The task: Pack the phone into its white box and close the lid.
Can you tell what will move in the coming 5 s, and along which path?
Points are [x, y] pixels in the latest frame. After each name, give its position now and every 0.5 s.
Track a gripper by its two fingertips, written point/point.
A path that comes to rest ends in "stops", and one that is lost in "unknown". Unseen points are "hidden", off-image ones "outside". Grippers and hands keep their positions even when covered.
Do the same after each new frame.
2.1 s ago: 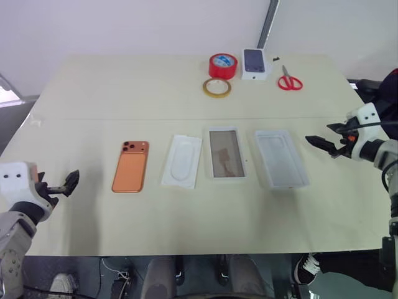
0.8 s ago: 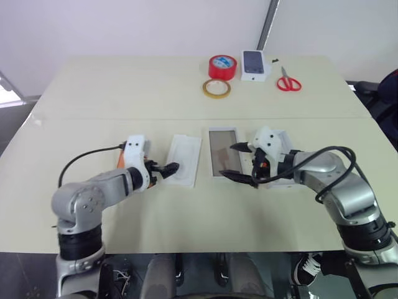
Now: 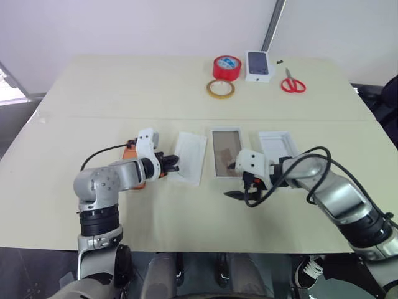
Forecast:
white moulded insert tray: [188, 158] [165, 138] [175, 137] [197, 151] [199, 158] [197, 159] stops
white box base with brown interior: [228, 153] [223, 159] [201, 159] [200, 159] [200, 159] [198, 159] stops
left gripper: [179, 158]/[179, 168] [155, 140]/[156, 150] [165, 139]/[166, 150] [187, 151]/[188, 162] [192, 150]/[181, 164] [170, 152]/[157, 158] [154, 173]/[140, 162] [155, 181]/[141, 169] [144, 170]/[128, 160] [148, 178]/[134, 167] [147, 176]/[133, 165]
right gripper: [224, 194]/[228, 167] [220, 187]/[222, 181] [203, 183]/[205, 174] [225, 165]/[231, 144] [221, 158]/[226, 143] [203, 142]/[204, 139] [191, 137]/[193, 135] [193, 140]/[194, 137] [185, 148]/[186, 146] [188, 161]/[189, 158] [186, 155]/[187, 153]

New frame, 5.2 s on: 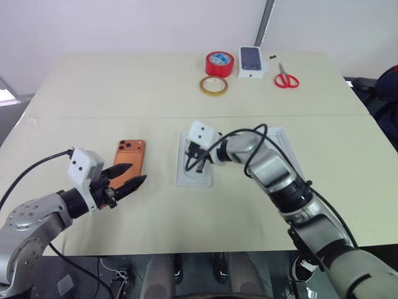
orange phone: [131, 166] [128, 166] [129, 165] [139, 164] [142, 163] [141, 163] [147, 153] [172, 148] [195, 152] [198, 157] [199, 159]
left gripper: [147, 176]/[132, 164] [131, 168]/[117, 168] [127, 163]/[113, 171] [146, 165]/[129, 173] [153, 164]/[136, 174] [147, 163]/[139, 170] [147, 155]/[144, 160] [171, 149]/[168, 155] [197, 150]/[192, 156] [205, 149]/[193, 159] [186, 151]/[167, 159]
right gripper: [185, 153]/[187, 151] [162, 160]/[163, 157] [144, 172]/[144, 169] [149, 171]/[150, 169] [151, 172]/[152, 170] [151, 172]/[152, 169] [174, 158]/[175, 156] [212, 153]/[213, 151] [235, 154]/[236, 152] [234, 153]/[235, 151] [231, 151]/[233, 149]

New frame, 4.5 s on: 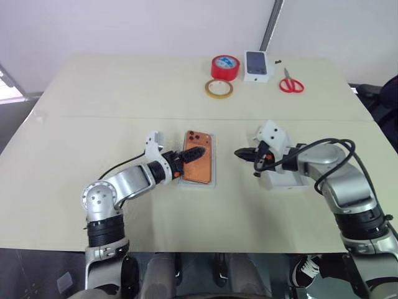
orange phone: [198, 157] [199, 159] [199, 159] [235, 166] [259, 172] stops
white box base with brown interior: [198, 160] [198, 160] [198, 160] [235, 167] [259, 174] stops
white box lid with orange phone picture: [281, 159] [281, 159] [281, 159] [288, 162] [297, 163] [296, 161] [296, 160] [299, 151] [241, 154] [237, 162] [248, 167]
left gripper: [205, 149]/[193, 159] [186, 151]/[167, 159] [173, 160]/[172, 163] [216, 164]/[214, 167] [240, 172]/[238, 175] [220, 168]/[219, 170] [213, 175]/[212, 177] [208, 178]/[207, 180] [189, 160]/[187, 162] [218, 160]/[217, 162] [240, 162]/[238, 164]
right gripper: [234, 153]/[235, 151] [231, 151]/[233, 149] [218, 158]/[218, 156] [250, 167]/[251, 164] [272, 171]/[273, 169] [282, 171]/[289, 162] [280, 168]/[286, 163] [280, 157]/[284, 157] [229, 156]/[233, 155] [228, 142]/[235, 146] [265, 145]/[268, 145]

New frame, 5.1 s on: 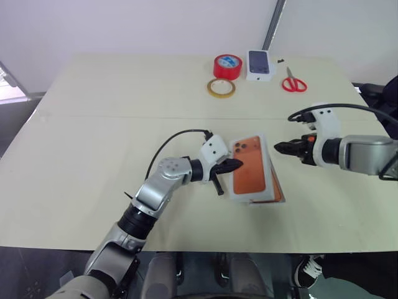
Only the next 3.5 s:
white box lid with orange phone picture: [250, 168] [244, 168] [251, 167] [262, 170] [265, 174] [265, 175] [265, 175] [261, 176]
left gripper: [243, 163]/[241, 164] [225, 167]/[224, 169] [229, 172]/[227, 174] [241, 176]/[240, 178] [245, 180]/[244, 182] [246, 178]/[245, 180] [249, 154]/[247, 156] [238, 157]/[237, 159]
right gripper: [274, 147]/[275, 145] [266, 158]/[268, 155] [270, 165]/[271, 162] [279, 170]/[281, 168] [284, 175]/[285, 172] [284, 179]/[285, 176] [283, 179]/[284, 177] [278, 174]/[279, 172]

